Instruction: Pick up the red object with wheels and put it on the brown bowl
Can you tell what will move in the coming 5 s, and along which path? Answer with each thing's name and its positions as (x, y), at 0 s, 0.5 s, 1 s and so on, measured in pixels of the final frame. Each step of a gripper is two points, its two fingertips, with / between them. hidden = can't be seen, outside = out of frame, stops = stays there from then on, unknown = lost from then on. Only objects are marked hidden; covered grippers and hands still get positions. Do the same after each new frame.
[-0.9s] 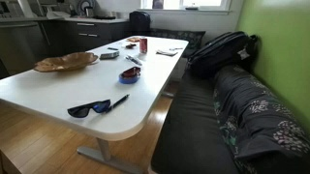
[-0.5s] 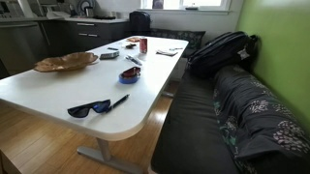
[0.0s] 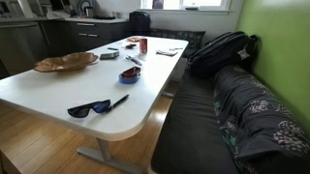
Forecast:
gripper: (60, 10)/(67, 6) (79, 79)/(91, 68) (87, 69)/(87, 61) (108, 70)/(99, 68) (109, 69)/(99, 66) (125, 67)/(112, 64) (124, 66)/(111, 62) (127, 69)/(114, 65) (133, 68)/(119, 65) (134, 72)/(125, 69) (131, 70)/(130, 70)

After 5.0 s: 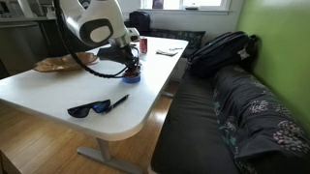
red toy car: (132, 73) (131, 67) (118, 56) (109, 51) (98, 49) (84, 50) (77, 49) (75, 51) (71, 54) (67, 58) (71, 58)
blue tape roll: (131, 78) (131, 75) (127, 73) stops
gripper: (131, 70)/(130, 70) (130, 64)/(129, 64) (116, 56)/(116, 56) (107, 49)/(107, 49) (95, 45)/(94, 44) (77, 46)/(76, 46) (72, 47)/(71, 47) (72, 50)/(72, 50) (70, 51)/(69, 51) (60, 58)/(59, 58) (66, 57)/(65, 57)

